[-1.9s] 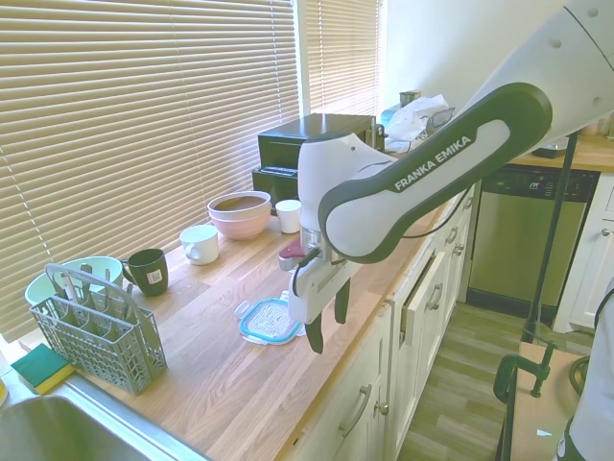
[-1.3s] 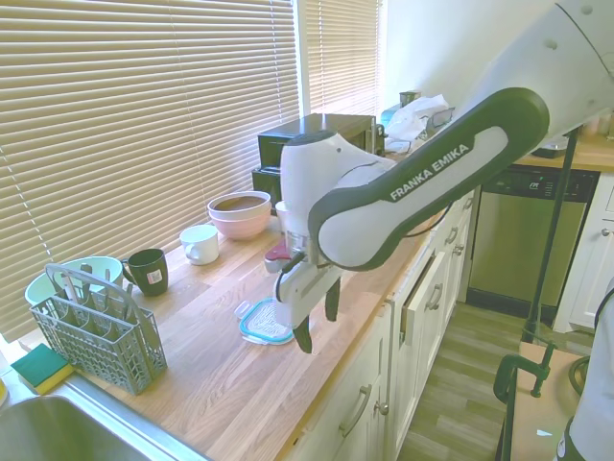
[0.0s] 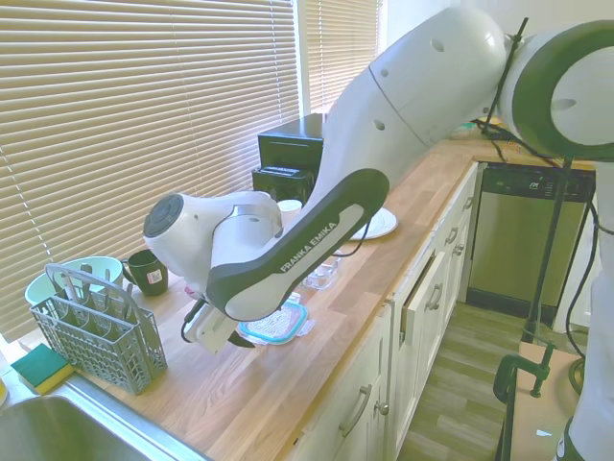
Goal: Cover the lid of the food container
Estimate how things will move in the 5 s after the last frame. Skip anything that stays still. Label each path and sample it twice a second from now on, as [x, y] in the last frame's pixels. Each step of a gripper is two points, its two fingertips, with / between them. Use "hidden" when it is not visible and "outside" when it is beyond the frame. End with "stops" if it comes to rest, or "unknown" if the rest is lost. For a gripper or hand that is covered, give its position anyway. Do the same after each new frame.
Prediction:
clear container lid with blue rim: [273, 321] [273, 321] [273, 321] [278, 318] [282, 313] [289, 311] [289, 309] [280, 304] [273, 304] [262, 303] [260, 291]
robot gripper: [254, 347]/[274, 312] [255, 348]/[273, 313] [256, 348]/[272, 313] [262, 344]/[275, 311] [267, 334]/[275, 313] [270, 323]/[274, 315] [268, 314]/[271, 309] [261, 301]/[265, 296] [257, 294]/[263, 288] [254, 286]/[260, 280] [257, 272]/[263, 266]

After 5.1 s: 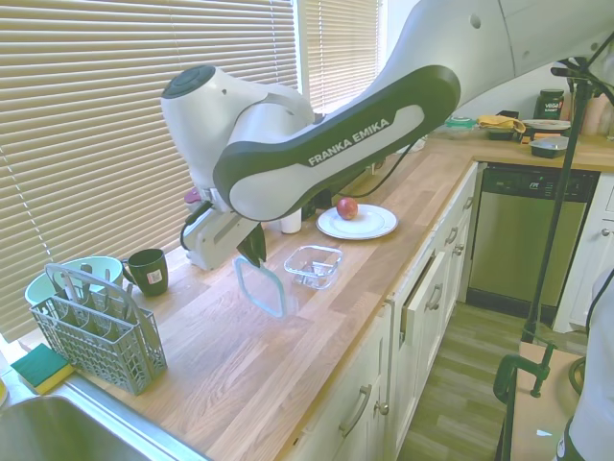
clear container lid with blue rim: [261, 286] [285, 273] [299, 263] [306, 253] [312, 252] [317, 247] [317, 246] [316, 245] [315, 245] [314, 247] [317, 251]
robot gripper: [259, 267]/[265, 261] [286, 253]/[291, 248] [300, 244]/[305, 238] [308, 232]/[314, 226] [315, 229]/[319, 223] [325, 222]/[330, 217] [327, 221]/[332, 216] [328, 220]/[333, 215] [328, 220]/[333, 215] [328, 224]/[333, 219] [333, 232]/[338, 228]

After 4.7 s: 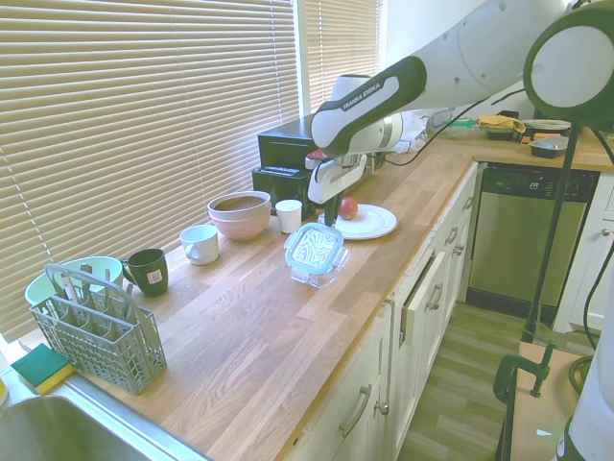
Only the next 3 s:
clear container lid with blue rim: [314, 249] [320, 253] [325, 256] [321, 255] [318, 257] stops
robot gripper: [328, 227]/[333, 223] [337, 236]/[342, 232] [344, 243]/[349, 239] [340, 243]/[344, 239] [336, 244]/[341, 241] stops

